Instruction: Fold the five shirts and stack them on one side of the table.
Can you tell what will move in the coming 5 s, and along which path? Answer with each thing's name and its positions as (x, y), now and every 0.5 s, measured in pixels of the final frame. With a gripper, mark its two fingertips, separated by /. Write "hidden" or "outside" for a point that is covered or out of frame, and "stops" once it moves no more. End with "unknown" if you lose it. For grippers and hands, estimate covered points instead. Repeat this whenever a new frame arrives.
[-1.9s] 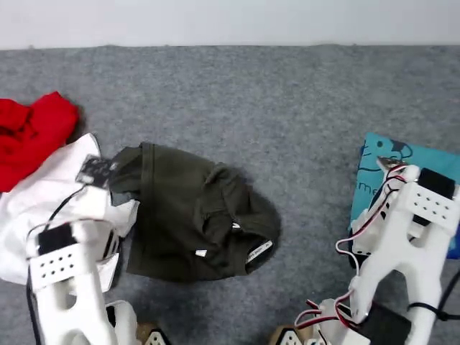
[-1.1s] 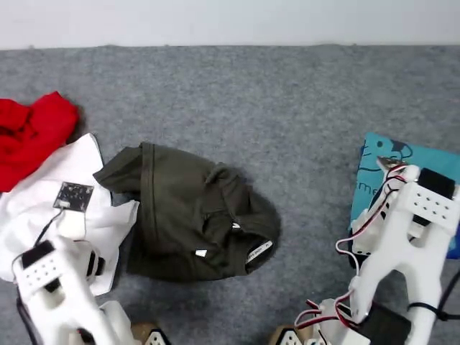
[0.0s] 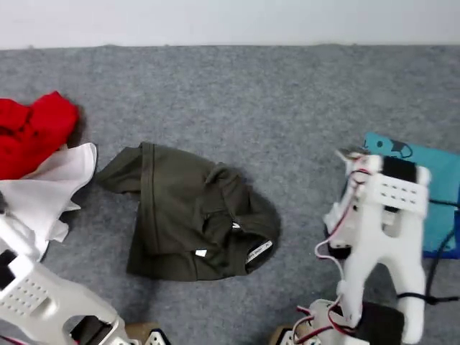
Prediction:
dark olive T-shirt: (195, 212) (195, 212) (195, 212) (197, 212) (204, 215) (210, 218) stops
left gripper: (18, 266)/(13, 268) (31, 243)/(19, 243) (45, 219)/(24, 218) (47, 224)/(30, 222) (62, 221)/(47, 219) (76, 223)/(63, 220) (82, 232)/(70, 230) (83, 234)/(71, 231) stops
right gripper: (333, 250)/(339, 246) (276, 239)/(282, 234) (219, 229)/(226, 222) (255, 214)/(260, 208) (288, 217)/(294, 211) (300, 215)/(309, 207) (247, 200)/(259, 186) (236, 200)/(248, 185) (245, 206)/(257, 192) (254, 211)/(262, 202) (271, 196)/(275, 191)

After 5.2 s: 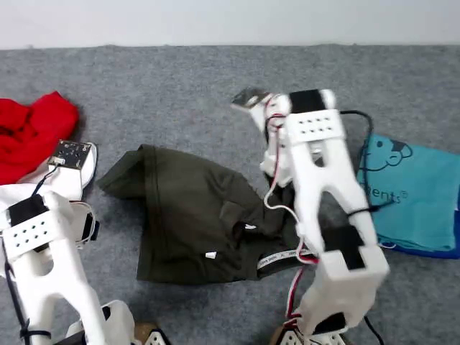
dark olive T-shirt: (211, 217) (220, 216) (221, 217) (221, 217) (221, 217) (221, 217) (221, 217) (221, 217) (221, 217) (223, 217) (229, 195)
left gripper: (85, 235)/(73, 233) (138, 236)/(126, 229) (166, 245)/(152, 231) (178, 253)/(164, 234) (180, 255)/(165, 234) (180, 255)/(166, 236) (178, 253)/(168, 240) (176, 245)/(170, 238) (174, 242)/(171, 237) (163, 224)/(159, 220) (126, 167)/(122, 163)
right gripper: (279, 185)/(283, 180) (318, 162)/(322, 157) (319, 176)/(324, 171) (320, 178)/(324, 173) (320, 178)/(324, 173) (320, 178)/(324, 173) (320, 178)/(324, 173) (320, 178)/(324, 173) (320, 178)/(324, 173) (322, 176)/(327, 171) (351, 139)/(356, 134)

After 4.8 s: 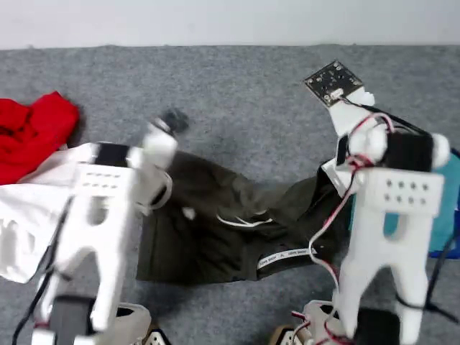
dark olive T-shirt: (226, 216) (233, 163) (239, 127) (238, 148) (230, 178) (229, 180) (227, 163) (224, 141) (223, 134) (221, 137) (220, 164)
left gripper: (146, 196)/(142, 192) (96, 123)/(92, 118) (38, 68)/(33, 64) (8, 77)/(3, 72) (77, 107)/(73, 103) (110, 102)/(106, 98) (123, 86)/(119, 82) (126, 61)/(122, 57) (124, 57)/(119, 53) (122, 66)/(118, 61) (120, 101)/(116, 97)
right gripper: (326, 172)/(331, 167) (389, 90)/(395, 86) (435, 44)/(442, 40) (452, 79)/(458, 75) (390, 76)/(395, 72) (346, 52)/(352, 49) (331, 35)/(336, 32) (327, 27)/(333, 23) (323, 23)/(329, 19) (315, 38)/(320, 34) (304, 107)/(309, 102)

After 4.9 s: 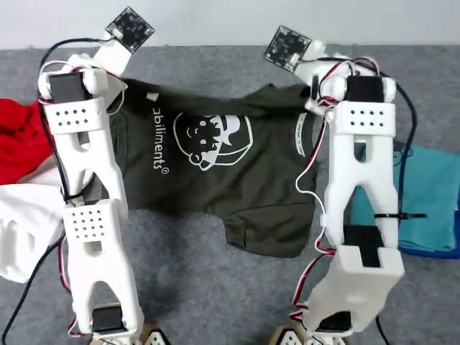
dark olive T-shirt: (220, 161) (220, 177) (218, 178) stops
left gripper: (121, 93)/(116, 89) (119, 133)/(115, 129) (115, 148)/(107, 142) (111, 164)/(100, 156) (98, 157)/(85, 150) (78, 149)/(63, 145) (68, 161)/(54, 158) (65, 170)/(51, 167) (68, 174)/(53, 171) stops
right gripper: (304, 96)/(308, 91) (305, 149)/(310, 144) (302, 176)/(309, 168) (298, 202)/(308, 191) (288, 208)/(299, 195) (271, 219)/(284, 204) (261, 233)/(274, 217) (256, 240)/(270, 223) (265, 238)/(273, 228) (264, 244)/(270, 237) (287, 227)/(292, 220)

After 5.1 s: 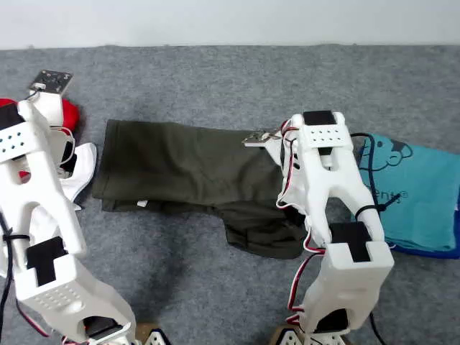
dark olive T-shirt: (216, 180) (216, 180) (216, 180) (216, 180) (216, 180) (215, 180) (215, 179) (214, 178) (212, 174) (208, 169) (208, 169)
left gripper: (68, 175)/(54, 172) (68, 175)/(54, 172) (79, 171)/(65, 168) (114, 165)/(101, 159) (183, 186)/(174, 175) (250, 223)/(244, 207) (256, 228)/(251, 216) (262, 233)/(259, 225) (262, 219)/(260, 214) (253, 184)/(250, 178) (243, 179)/(236, 168)
right gripper: (293, 222)/(298, 216) (289, 227)/(296, 221) (285, 219)/(292, 211) (290, 193)/(298, 185) (336, 190)/(344, 183) (382, 208)/(391, 203) (386, 220)/(395, 215) (390, 232)/(398, 228) (392, 239)/(400, 235) stops

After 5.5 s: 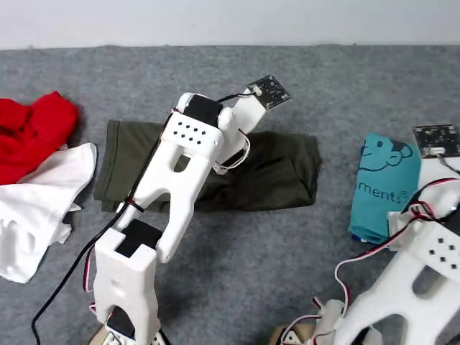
left gripper: (231, 173)/(222, 157) (229, 196)/(221, 181) (225, 191)/(219, 180) (223, 187)/(219, 180) (241, 192)/(234, 178) (237, 199)/(231, 187) (233, 196)/(229, 189) (233, 182)/(230, 177) (240, 181)/(234, 170) (235, 192)/(228, 179) (225, 203)/(219, 191)
right gripper: (392, 239)/(400, 235) (392, 239)/(400, 235) (392, 239)/(400, 235) (392, 239)/(400, 235) (392, 239)/(400, 235) (387, 245)/(396, 241) (385, 248)/(393, 244) stops

